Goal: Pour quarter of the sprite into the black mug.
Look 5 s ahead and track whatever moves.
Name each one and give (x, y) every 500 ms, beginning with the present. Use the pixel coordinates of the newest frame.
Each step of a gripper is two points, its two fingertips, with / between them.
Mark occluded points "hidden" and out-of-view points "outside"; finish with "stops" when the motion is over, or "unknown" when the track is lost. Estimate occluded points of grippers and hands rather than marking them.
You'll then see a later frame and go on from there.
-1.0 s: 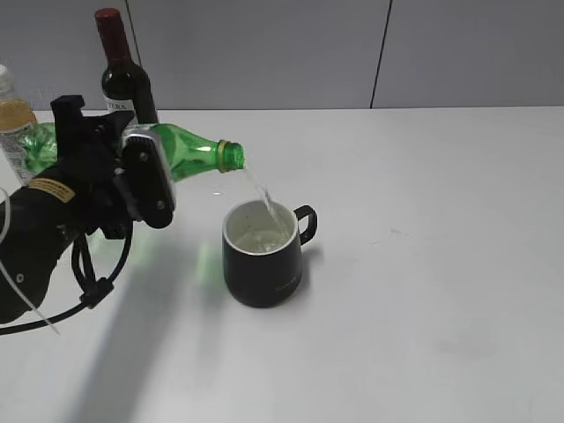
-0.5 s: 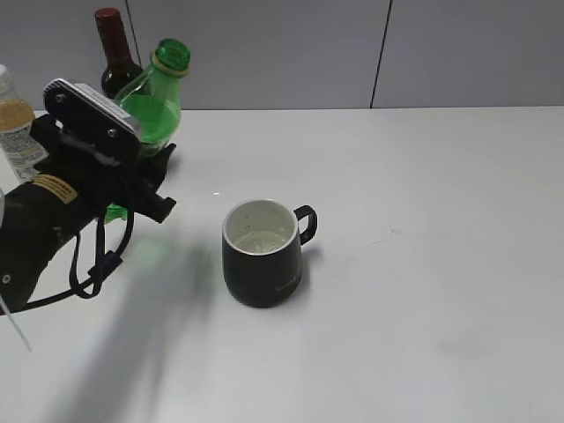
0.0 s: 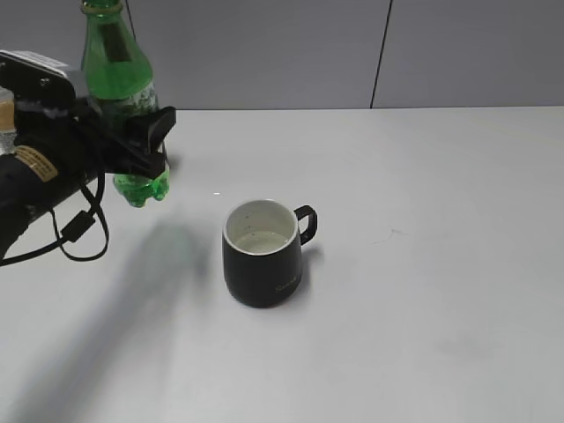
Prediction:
green Sprite bottle: (124, 104) (167, 100) (210, 96) (225, 107) (222, 112) (215, 114) (211, 116) stops
robot's left gripper: (132, 98)/(168, 112) (185, 77)/(216, 93) (218, 88)/(247, 103) (230, 104)/(258, 119) (226, 113)/(256, 128) (212, 112)/(252, 131) (186, 121)/(227, 139) (151, 127)/(195, 146) (49, 132)/(99, 149) outside outside

